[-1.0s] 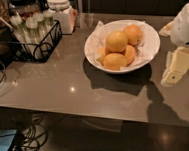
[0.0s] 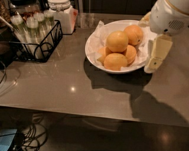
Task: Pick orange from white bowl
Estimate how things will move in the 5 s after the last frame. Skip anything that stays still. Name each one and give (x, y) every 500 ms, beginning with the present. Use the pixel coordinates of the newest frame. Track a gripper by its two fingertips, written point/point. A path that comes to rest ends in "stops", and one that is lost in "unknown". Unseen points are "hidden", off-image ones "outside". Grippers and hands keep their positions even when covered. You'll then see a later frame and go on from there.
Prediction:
white gripper with yellow fingers: (148, 71)/(139, 25) (133, 60)/(122, 17) (127, 57)/(116, 17) (121, 56)/(110, 21) (118, 57)/(108, 26) (117, 57)/(108, 30) (116, 56)/(108, 32) (115, 55)/(108, 34) (114, 52)/(108, 34) (112, 51)/(107, 32) (112, 50)/(107, 31)

